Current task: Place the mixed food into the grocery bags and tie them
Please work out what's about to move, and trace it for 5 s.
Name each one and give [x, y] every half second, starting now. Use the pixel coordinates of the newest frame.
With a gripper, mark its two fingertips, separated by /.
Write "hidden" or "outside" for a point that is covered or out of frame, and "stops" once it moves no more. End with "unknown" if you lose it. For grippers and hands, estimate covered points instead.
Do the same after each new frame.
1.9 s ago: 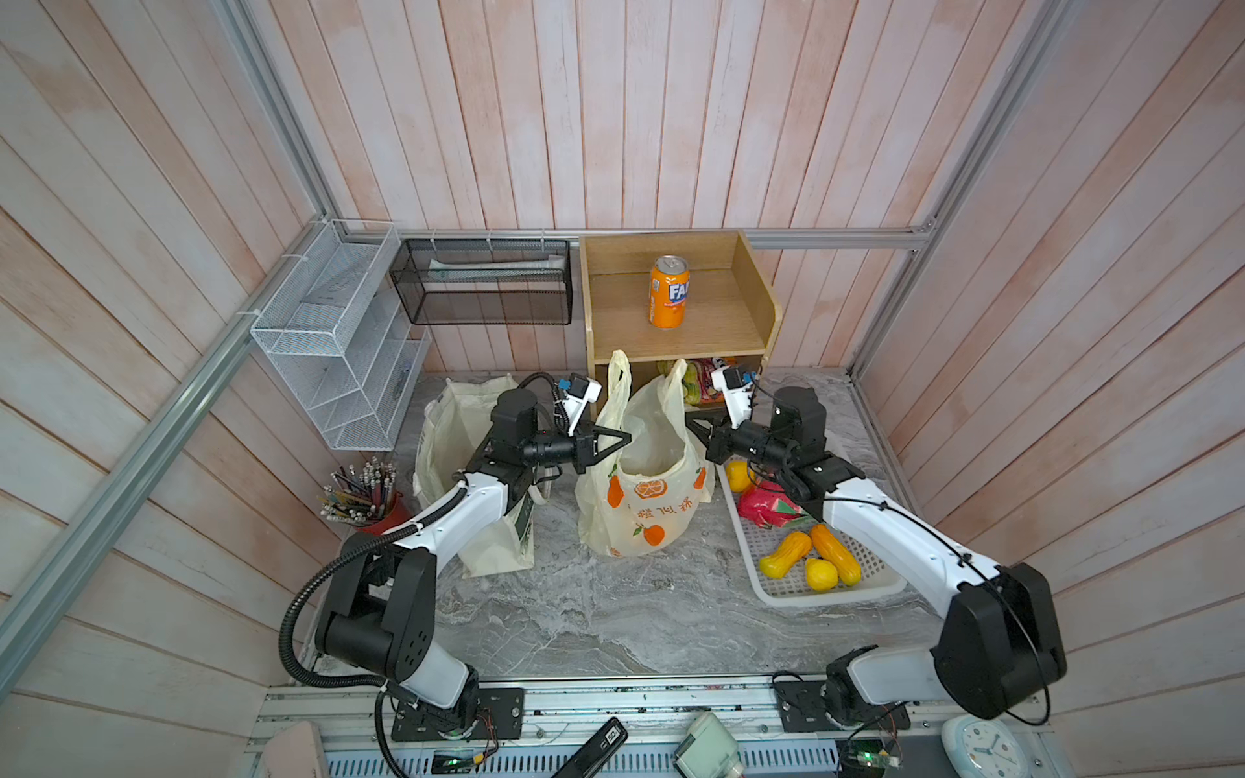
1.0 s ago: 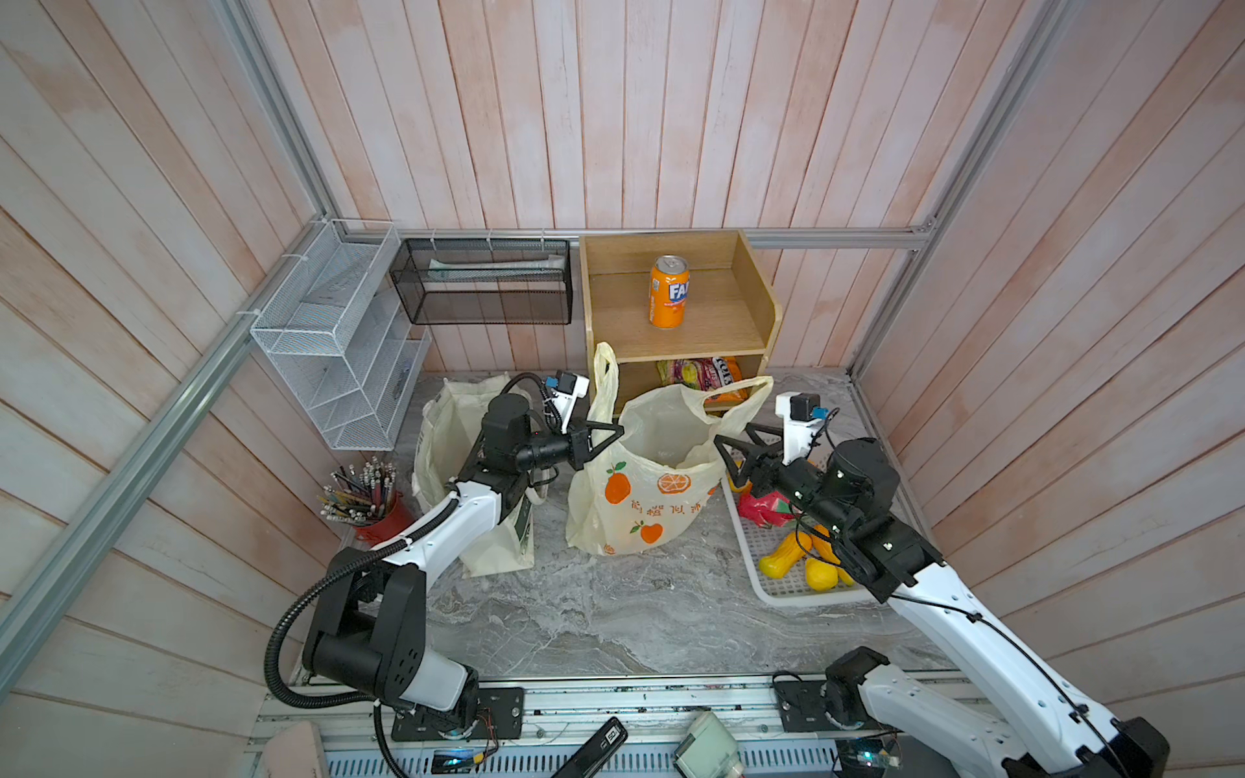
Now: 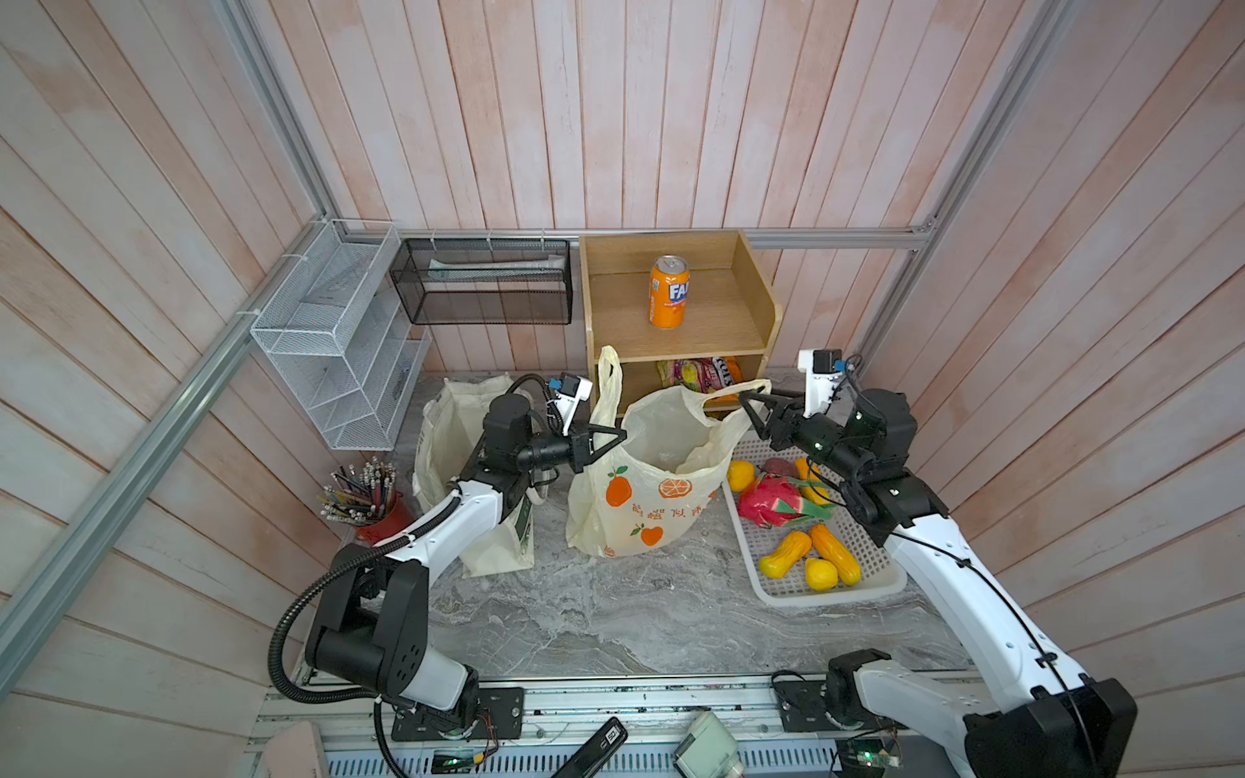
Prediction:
cream plastic bag with orange print: [652, 467] [656, 467] [626, 469] [646, 484] stops
robot's right gripper: [741, 395]/[757, 392] [757, 392]/[758, 392] [712, 422]/[713, 421] [678, 407]/[693, 405] [680, 396]/[717, 388] [713, 440]/[741, 422] [694, 445]/[719, 426] [689, 423]/[710, 406] [673, 408]/[693, 391] [668, 404]/[679, 393] [677, 402]/[678, 401]

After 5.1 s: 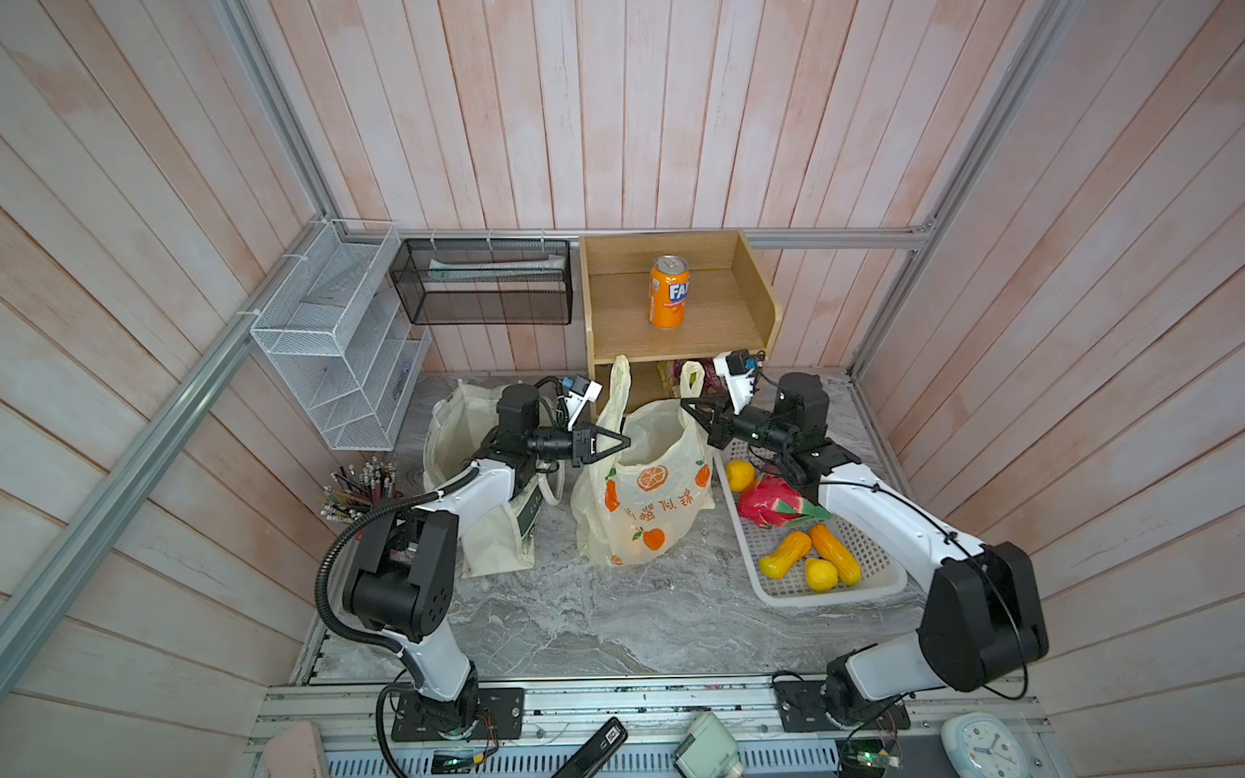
robot's left gripper: [629, 442]/[630, 442] [633, 432]/[633, 432] [636, 440]/[636, 440] [648, 455]/[648, 455] [646, 460]/[650, 465] [638, 451]/[642, 460] [639, 448]/[643, 458] [632, 443]/[639, 455] [626, 437]/[636, 452] stops
robot's right gripper: [681, 402]/[681, 402] [690, 432]/[691, 432] [693, 441]/[694, 440] [673, 438]/[674, 437] [660, 453]/[661, 452] [651, 456]/[651, 455] [639, 459]/[640, 458] [643, 463]/[644, 462] [644, 463]/[645, 462] [637, 462]/[638, 461] [633, 466]/[634, 465]

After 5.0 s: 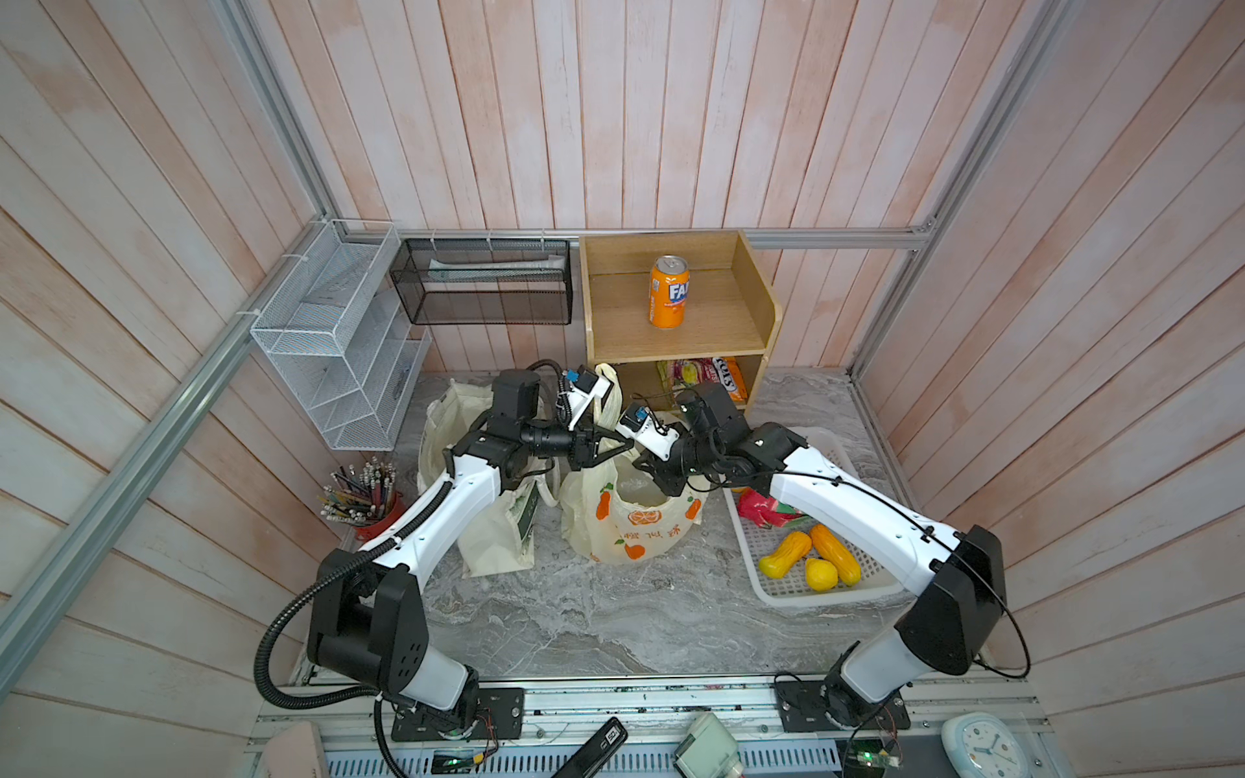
robot's right gripper: [633, 466]/[634, 465] [633, 459]/[633, 458] [632, 457]/[632, 456] [632, 458]/[632, 457] [640, 449]/[641, 448] [661, 441]/[672, 430] [659, 399]/[675, 382] [626, 403]/[636, 388] [614, 386]/[614, 385] [636, 383]/[636, 382] [655, 391]/[655, 390]

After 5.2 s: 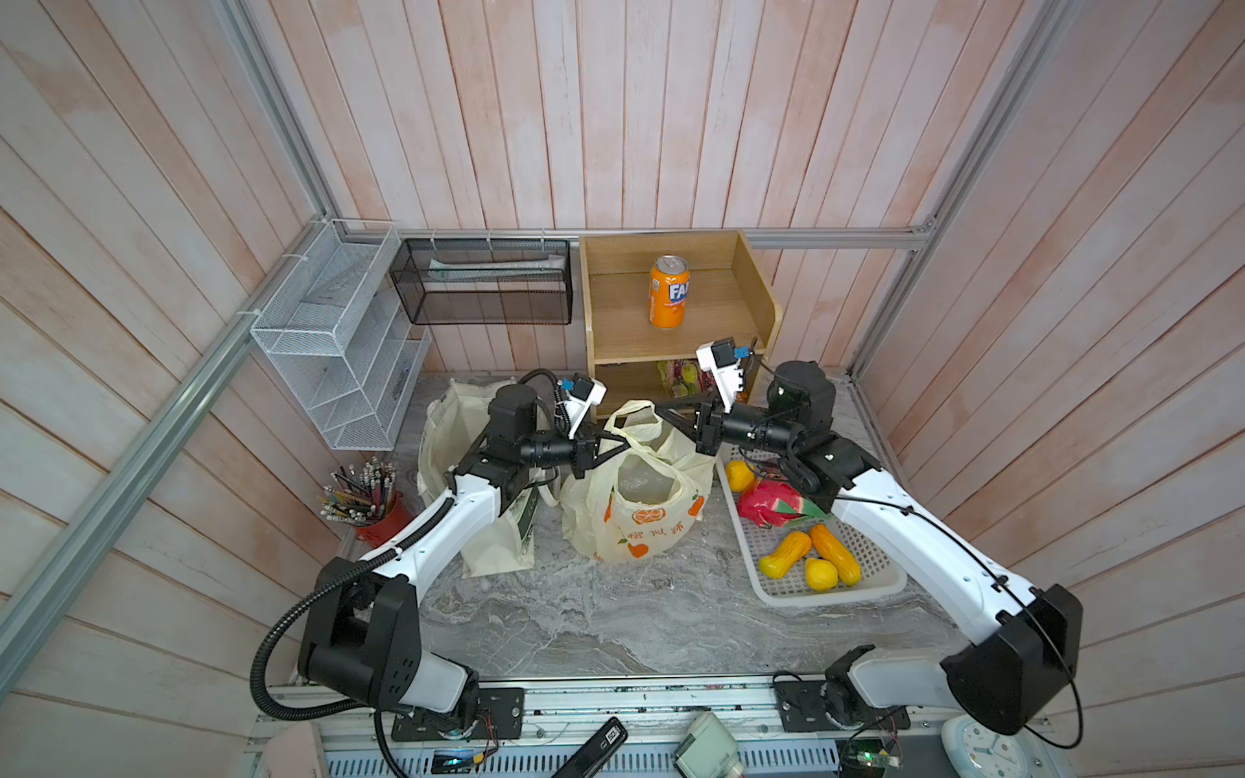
robot's right gripper: [655, 409]/[655, 409] [655, 486]/[655, 485] [658, 456]/[665, 452] [646, 381]/[665, 378] [631, 380]/[645, 382] [635, 388]/[635, 388] [652, 424]/[652, 424] [631, 451]/[632, 451] [636, 454]/[637, 454] [633, 461]/[633, 461] [622, 465]/[623, 465]

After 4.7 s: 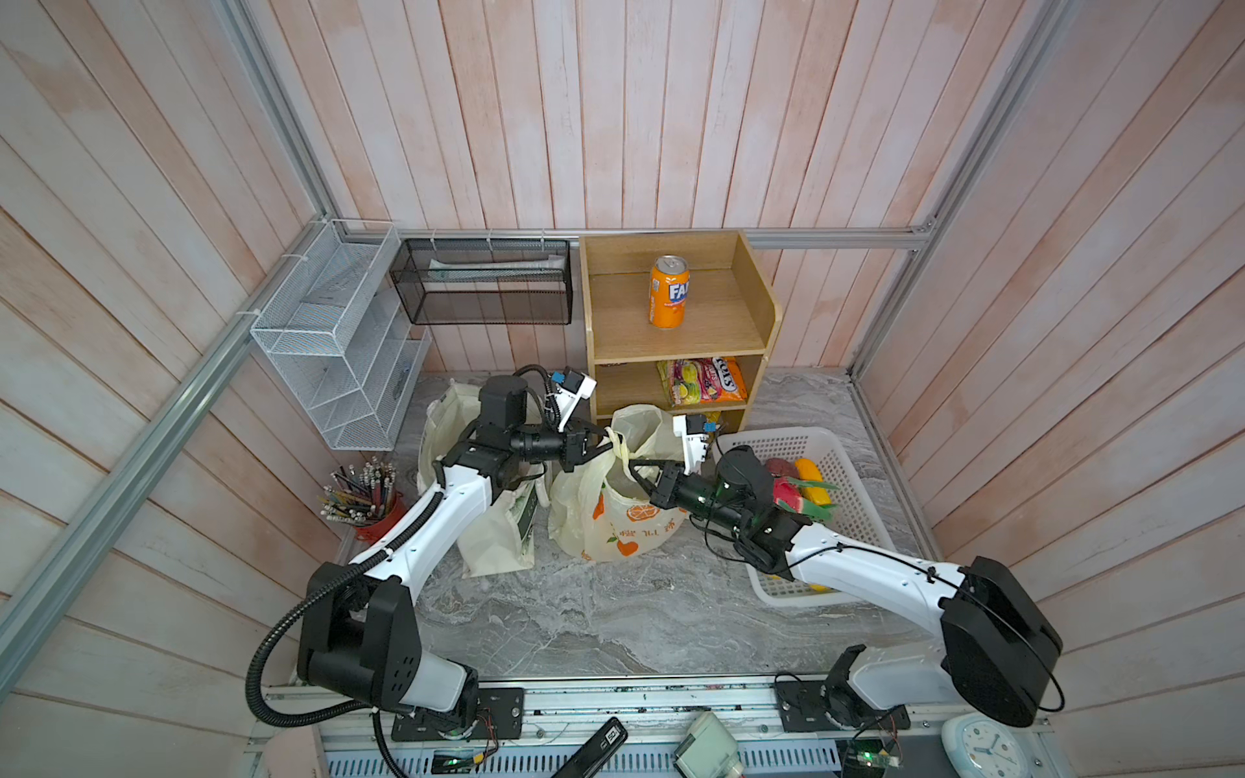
robot's left gripper: [620, 439]/[620, 439] [616, 443]/[620, 447] [602, 440]/[614, 449] [593, 441]/[609, 452] [581, 434]/[601, 448] [595, 442]/[615, 459] [588, 432]/[616, 460] [590, 445]/[622, 474] [597, 446]/[623, 470] [617, 453]/[622, 458] [614, 464]/[626, 476]

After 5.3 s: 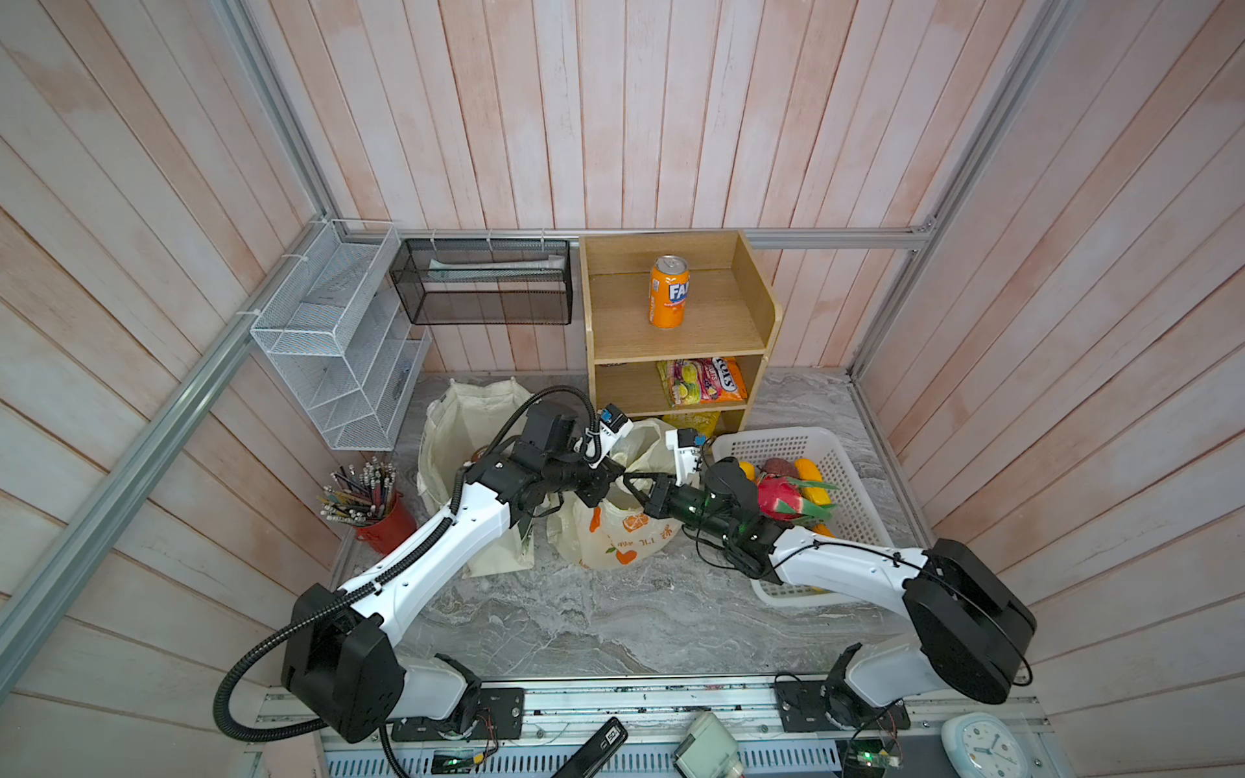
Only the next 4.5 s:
cream plastic bag with orange print: [617, 496] [628, 477] [636, 473] [639, 471] [640, 473] [641, 476] [642, 480] [639, 476] [640, 478] [651, 469]
robot's left gripper: [622, 470]/[622, 470] [625, 444]/[625, 444] [634, 449]/[634, 450] [636, 444]/[636, 444] [640, 448]/[640, 449] [642, 452]/[642, 452] [638, 448]/[638, 448] [638, 448]/[639, 448] [644, 459]/[644, 459] [649, 473]/[649, 474]
robot's right gripper: [622, 478]/[623, 478] [658, 460]/[668, 463] [646, 448]/[651, 458] [648, 457]/[651, 464] [645, 470]/[645, 470] [650, 460]/[657, 467] [673, 456]/[677, 469] [648, 456]/[649, 472] [647, 442]/[644, 461] [643, 441]/[641, 451]

